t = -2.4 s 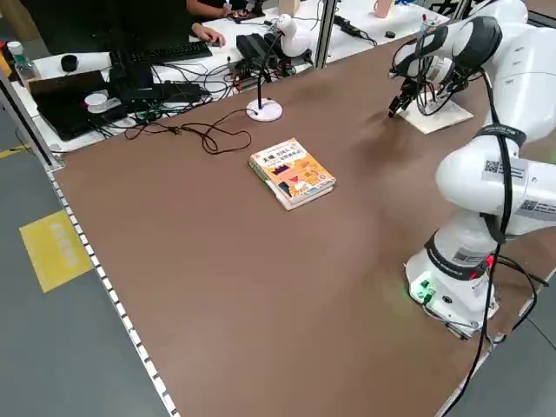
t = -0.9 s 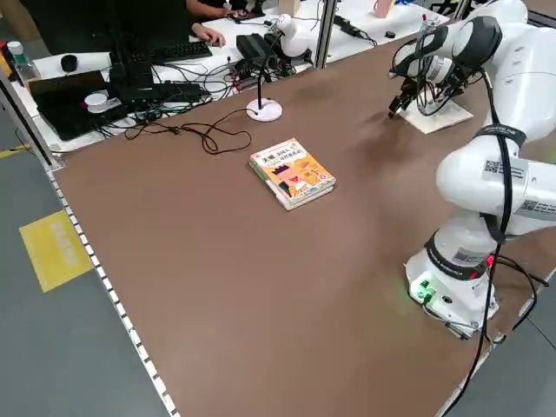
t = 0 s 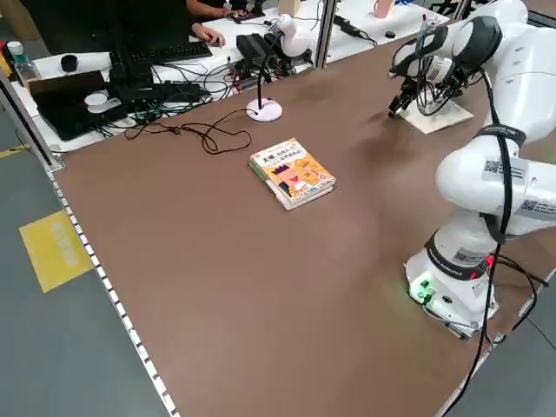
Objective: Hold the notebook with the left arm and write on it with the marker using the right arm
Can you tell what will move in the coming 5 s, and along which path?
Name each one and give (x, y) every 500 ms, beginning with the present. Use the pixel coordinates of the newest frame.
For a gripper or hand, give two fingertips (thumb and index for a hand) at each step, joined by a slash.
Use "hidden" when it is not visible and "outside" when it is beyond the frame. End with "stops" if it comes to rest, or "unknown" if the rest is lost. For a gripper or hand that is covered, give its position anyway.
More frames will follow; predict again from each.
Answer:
left gripper: (389, 116)/(393, 117) (389, 116)/(393, 117) (389, 116)/(393, 117) (389, 116)/(393, 117) (389, 116)/(393, 117) (389, 116)/(393, 117) (389, 115)/(392, 116) (389, 114)/(392, 115) (388, 111)/(392, 113) (385, 94)/(392, 96) (378, 60)/(394, 63)
right gripper: (433, 95)/(437, 98) (434, 90)/(438, 94) (436, 85)/(441, 89) (443, 76)/(447, 79) (448, 68)/(452, 72) (452, 64)/(456, 67) (453, 62)/(458, 65) stops

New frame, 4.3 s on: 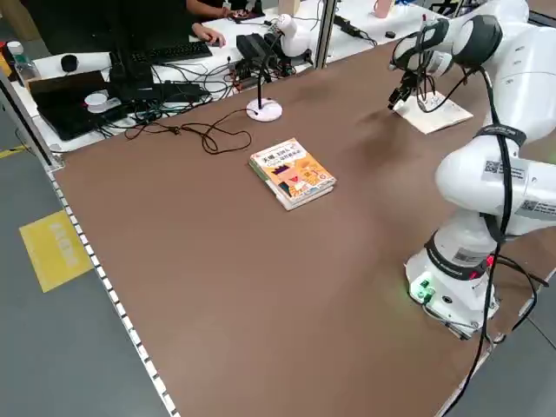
left gripper: (388, 108)/(392, 109) (381, 73)/(393, 76) (374, 39)/(394, 43) (364, 27)/(387, 27) (352, 17)/(376, 14) (329, 21)/(354, 16) (306, 25)/(331, 19) (300, 28)/(326, 22) (305, 33)/(332, 24) (311, 37)/(338, 27) (314, 38)/(342, 29)
right gripper: (455, 61)/(460, 63) (456, 61)/(460, 63) (456, 61)/(460, 63) (455, 59)/(459, 64) (454, 58)/(459, 64) (454, 58)/(462, 56) (454, 58)/(465, 49) outside outside outside outside
human hand on the right: (236, 15)/(246, 15) (235, 9)/(245, 8) (235, 3)/(243, 2) (241, 6)/(248, 4) (247, 10)/(252, 6) stops

